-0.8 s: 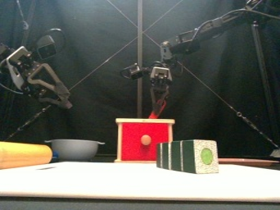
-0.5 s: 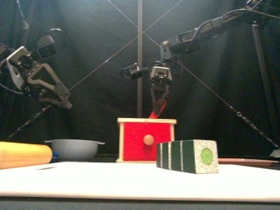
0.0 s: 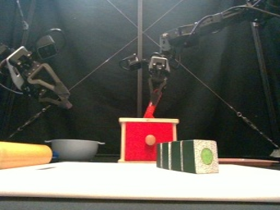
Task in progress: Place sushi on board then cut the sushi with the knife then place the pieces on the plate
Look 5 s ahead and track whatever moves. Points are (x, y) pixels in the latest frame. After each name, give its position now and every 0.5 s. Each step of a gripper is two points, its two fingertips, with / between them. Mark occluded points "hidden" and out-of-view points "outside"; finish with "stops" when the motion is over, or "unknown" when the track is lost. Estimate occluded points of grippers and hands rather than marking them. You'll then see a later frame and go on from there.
red plastic knife: (148, 119) (150, 108) (147, 103) (145, 97) (143, 86) (144, 70) (149, 64) (157, 67) (165, 74) (175, 94) (185, 114)
robot's left gripper: (62, 106)/(58, 96) (63, 106)/(59, 96) (63, 106)/(59, 96) (63, 106)/(59, 96) (63, 106)/(59, 96) (62, 106)/(59, 96) (63, 106)/(59, 96) (63, 104)/(59, 94) (64, 103)/(60, 93) (69, 87)/(62, 71) (72, 86)/(68, 66)
robot's right gripper: (149, 100)/(149, 102) (150, 90)/(149, 92) (149, 84)/(149, 85) (147, 77)/(147, 79) (146, 68)/(146, 70) (149, 44)/(148, 47) (161, 34)/(160, 37) (177, 46)/(176, 50) (198, 56)/(196, 60) (205, 74)/(203, 77) (213, 91)/(210, 94)

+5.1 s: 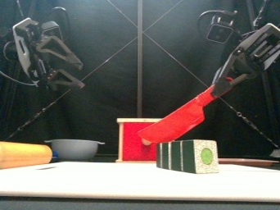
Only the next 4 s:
red plastic knife: (185, 114) (187, 104) (188, 108) (191, 118) (194, 124) (198, 126) stops
robot's left gripper: (74, 87)/(70, 67) (76, 90)/(72, 71) (76, 90)/(72, 71) (76, 91)/(72, 71) (83, 91)/(80, 71) (120, 113)/(121, 96) (137, 123)/(137, 114) (138, 134)/(140, 127) (138, 140)/(139, 135)
robot's right gripper: (213, 91)/(210, 94) (216, 81)/(212, 85) (216, 84)/(212, 87) (218, 95)/(214, 98) (228, 108)/(224, 110) (232, 111)/(228, 114) stops

